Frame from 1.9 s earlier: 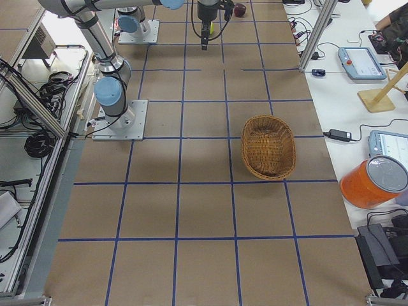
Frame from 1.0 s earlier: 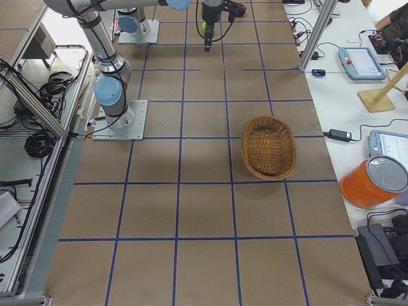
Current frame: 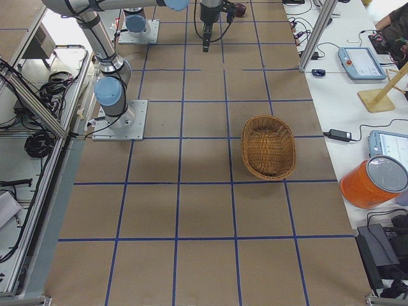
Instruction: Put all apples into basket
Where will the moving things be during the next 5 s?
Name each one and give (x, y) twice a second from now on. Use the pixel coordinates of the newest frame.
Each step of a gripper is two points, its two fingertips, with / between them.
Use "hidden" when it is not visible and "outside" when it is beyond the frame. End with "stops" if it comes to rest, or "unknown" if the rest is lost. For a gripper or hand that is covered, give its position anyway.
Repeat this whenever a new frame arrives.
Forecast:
green apple: (208, 29) hidden hidden hidden (226, 42) (225, 57) (224, 65) stops
robot's left gripper: (206, 12)/(205, 19) (206, 23)/(204, 30) (208, 26)/(206, 33) (218, 26)/(218, 32) (223, 41)/(226, 47) (221, 58)/(224, 64) (223, 51)/(228, 58) (225, 19)/(229, 25) outside/(216, 4) outside/(212, 4) (209, 4)/(206, 10)
robot's right gripper: (207, 39)/(206, 52) (207, 39)/(206, 52) (207, 39)/(206, 52) (207, 39)/(206, 52) (207, 40)/(206, 52) (208, 44)/(206, 56) (212, 51)/(210, 63) (223, 56)/(223, 69) (226, 52)/(229, 64) (228, 53)/(230, 66) (226, 55)/(228, 68)

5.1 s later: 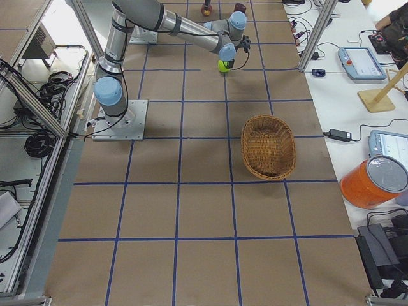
green apple: (224, 65) (224, 65) (224, 65) (235, 80) (248, 99) (259, 120) (264, 144) (265, 156) (264, 160) (263, 163) (263, 163)
red and yellow apple: (207, 10) (208, 8) (210, 5) (216, 18) (223, 36) (228, 52) (228, 63) hidden hidden hidden (226, 68)
robot's left gripper: (208, 6)/(205, 12) (208, 8)/(206, 13) (214, 4)/(212, 8) (222, 10)/(222, 14) (227, 31)/(228, 35) (225, 58)/(227, 62) (222, 56)/(226, 62) (228, 30)/(234, 36) (237, 5)/(238, 11) (238, 2)/(236, 8) (238, 5)/(235, 12)
robot's right gripper: (226, 55)/(227, 68) (223, 57)/(225, 69) (223, 59)/(225, 71) (230, 56)/(232, 67) (252, 74)/(253, 87) (259, 119)/(263, 132) (264, 148)/(269, 161) (264, 154)/(268, 169) (262, 133)/(267, 148) (248, 77)/(252, 92) (231, 51)/(232, 64)

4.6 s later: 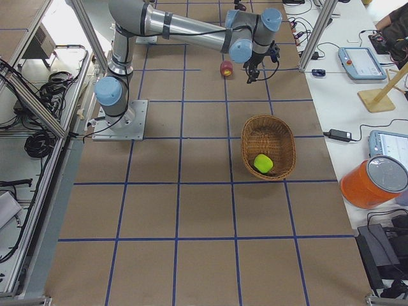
red and yellow apple: (226, 68) (226, 68) (226, 68) (226, 68) (227, 68) (232, 70) (248, 84) (257, 119) (262, 139) (263, 143) (264, 146)
dark red apple: (240, 10) (239, 8) (238, 7) (236, 5) (234, 4) (233, 4) hidden (222, 66) stops
robot's left gripper: (238, 3)/(235, 9) (238, 6)/(235, 13) (238, 8)/(235, 14) (233, 3)/(232, 8) (229, 5)/(231, 9) (225, 20)/(228, 24) (225, 50)/(227, 56) (220, 61)/(221, 68) (221, 44)/(224, 52) (210, 14)/(213, 22) outside/(210, 2)
robot's right gripper: (245, 69)/(248, 84) (229, 51)/(230, 64) (224, 59)/(224, 71) (223, 59)/(221, 71) (227, 64)/(226, 74) (234, 66)/(233, 74) (250, 80)/(250, 89) (258, 119)/(261, 129) (262, 138)/(265, 148) (262, 136)/(266, 149) (260, 117)/(266, 132)

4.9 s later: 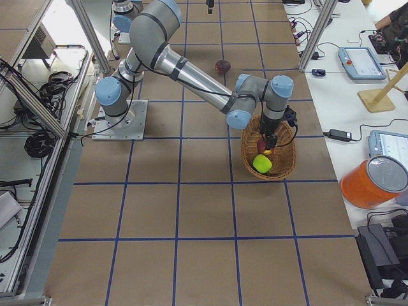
dark red apple: (222, 66) (222, 66) (222, 66) (222, 66) (223, 66) (226, 64) (228, 62) (235, 70) (249, 100) (262, 127) (264, 130)
robot's left gripper: outside/(210, 7) outside outside stops
robot's right gripper: (262, 128)/(267, 143) (251, 82)/(255, 96) (234, 55)/(236, 68) (227, 53)/(227, 65) (222, 59)/(222, 70) (222, 62)/(222, 73) (224, 61)/(223, 70) (243, 62)/(241, 72) (255, 101)/(256, 112) (262, 123)/(263, 134) (266, 123)/(267, 136)

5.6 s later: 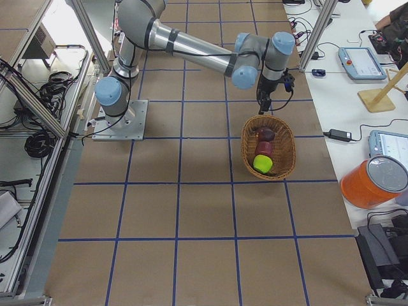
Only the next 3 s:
robot's right gripper: (256, 93)/(257, 107) (236, 54)/(235, 68) (216, 31)/(214, 44) (202, 31)/(200, 43) (199, 34)/(197, 47) (201, 36)/(198, 49) (202, 37)/(199, 50)

